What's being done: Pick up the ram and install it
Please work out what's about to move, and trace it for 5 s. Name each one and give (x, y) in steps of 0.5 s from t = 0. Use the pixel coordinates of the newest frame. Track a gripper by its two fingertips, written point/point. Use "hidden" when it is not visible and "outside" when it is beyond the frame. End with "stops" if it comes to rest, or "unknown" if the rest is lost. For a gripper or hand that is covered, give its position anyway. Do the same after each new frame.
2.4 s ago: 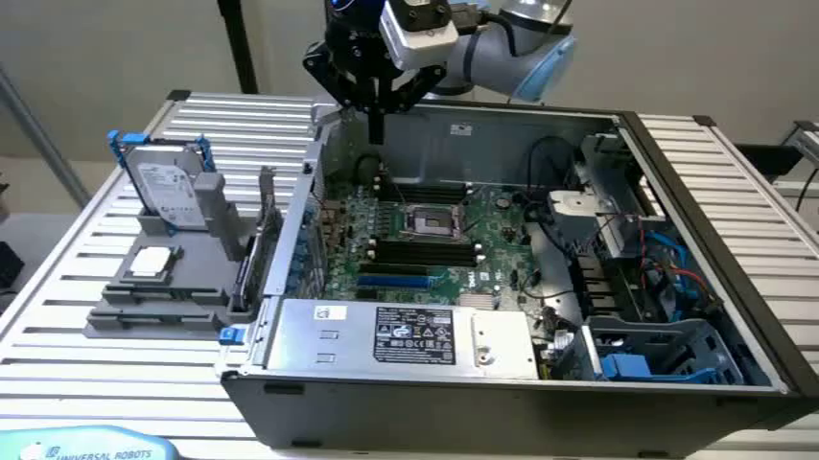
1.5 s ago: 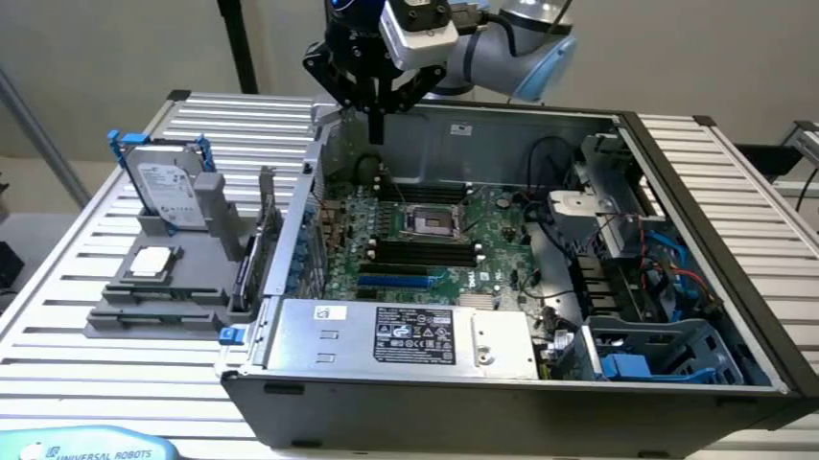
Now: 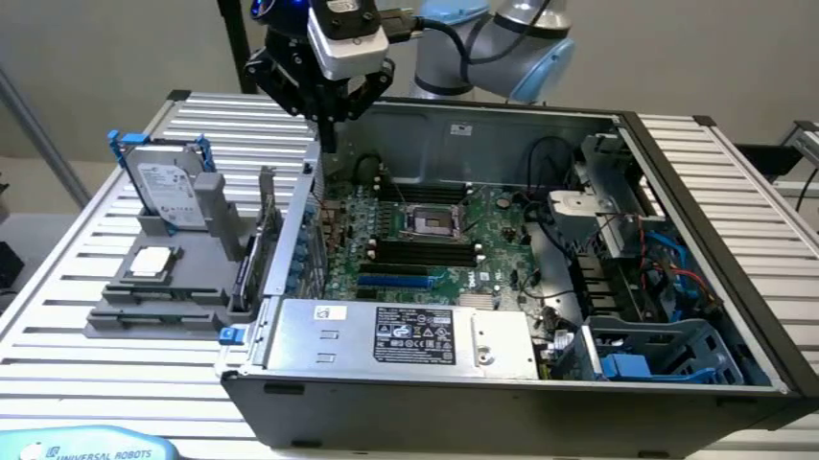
gripper: (333, 147)/(333, 147) (310, 151)/(310, 151) (287, 154)/(286, 154) (263, 157)/(262, 157) (239, 161)/(238, 161) (215, 165)/(215, 165) (192, 170)/(191, 170) (169, 175)/(169, 175) (147, 182)/(147, 182) (127, 189)/(126, 189) (118, 202)/(117, 202)

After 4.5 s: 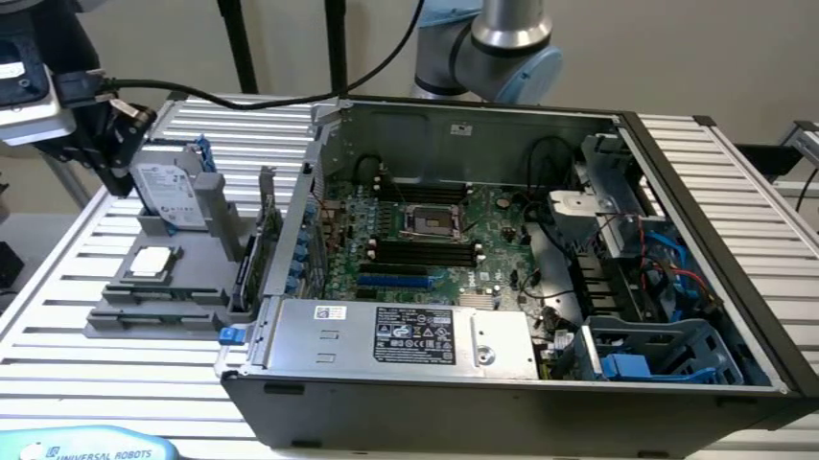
gripper: (127, 189)/(126, 189) (118, 202)/(117, 202) (114, 209)/(114, 209) stops

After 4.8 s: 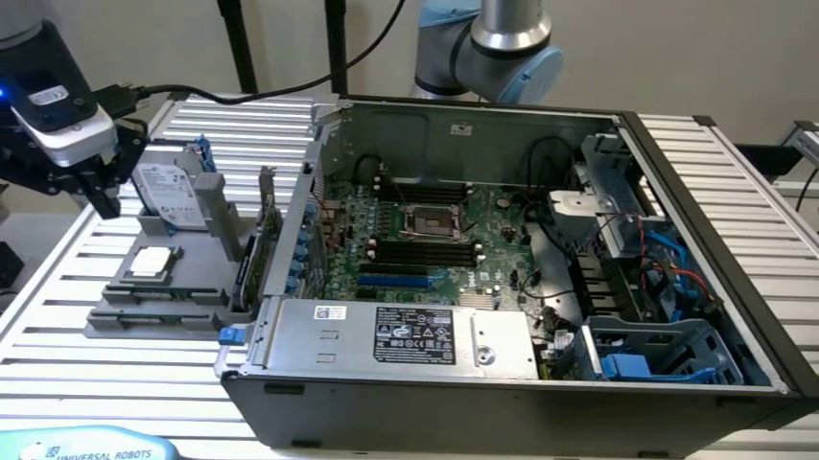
gripper: (113, 212)/(112, 212) (112, 213)/(112, 214) (112, 215)/(112, 215) (112, 216)/(112, 217) (112, 218)/(112, 218) (113, 221)/(112, 221) (113, 223)/(113, 223) (114, 225)/(113, 226) (114, 228)/(114, 228) stops

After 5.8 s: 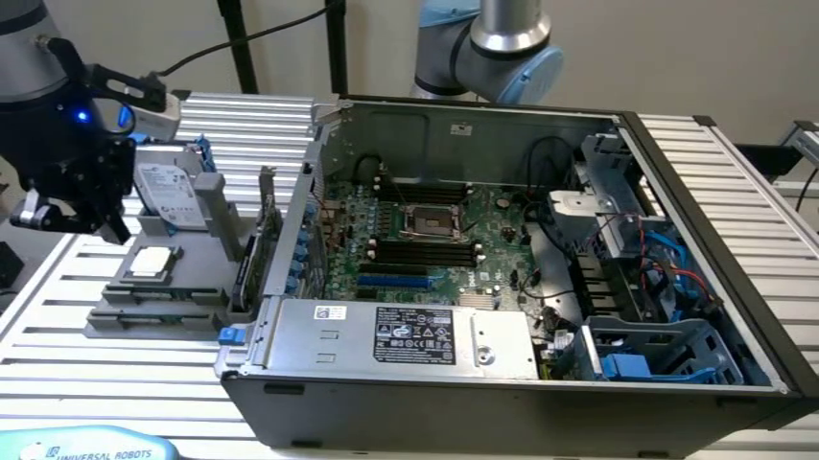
gripper: (118, 239)/(118, 239) (119, 243)/(119, 243) (121, 247)/(121, 248) (125, 252)/(124, 253) (130, 260)/(130, 261) (133, 271)/(133, 271) (137, 276)/(137, 277) (142, 277)/(138, 288) (146, 280)/(138, 300) (148, 288)/(140, 308) (151, 295)/(144, 315)

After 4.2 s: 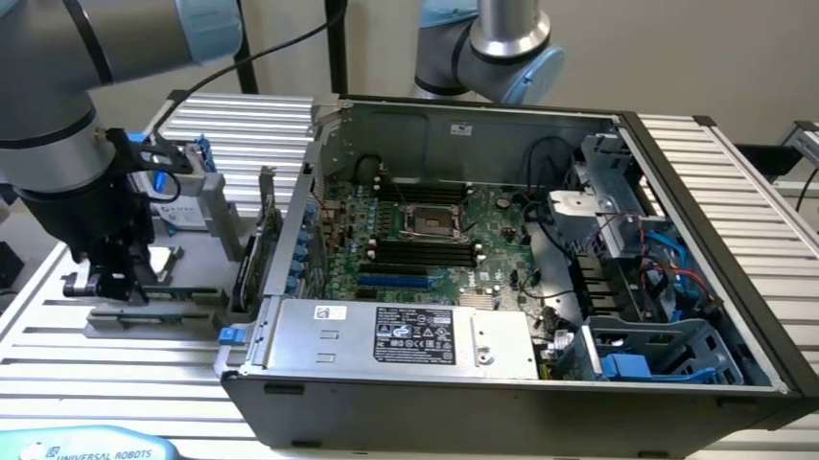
gripper: (146, 283)/(139, 303) (149, 291)/(141, 311) (153, 298)/(146, 318) (157, 303)/(150, 323) (160, 304)/(153, 325) stops

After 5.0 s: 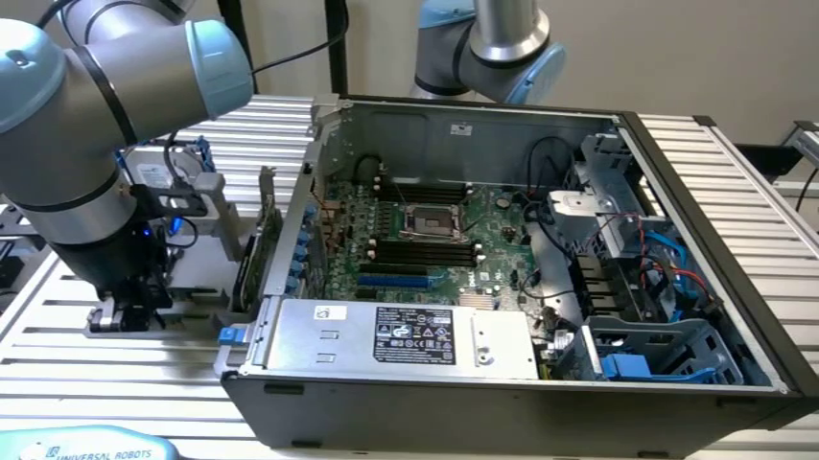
green RAM stick: (155, 319) (155, 319) (155, 319) (155, 319) (155, 319) (155, 319) (155, 318) (151, 311) (148, 305) (145, 298) (139, 284)
gripper: (162, 308)/(155, 329) (162, 308)/(155, 328) (160, 314)/(157, 322) (160, 314)/(158, 322) (159, 317)/(158, 319) (159, 317)/(158, 319) (159, 316)/(158, 319) (157, 313)/(156, 315) (151, 305)/(150, 307) (144, 293)/(143, 296) (138, 281)/(137, 284)

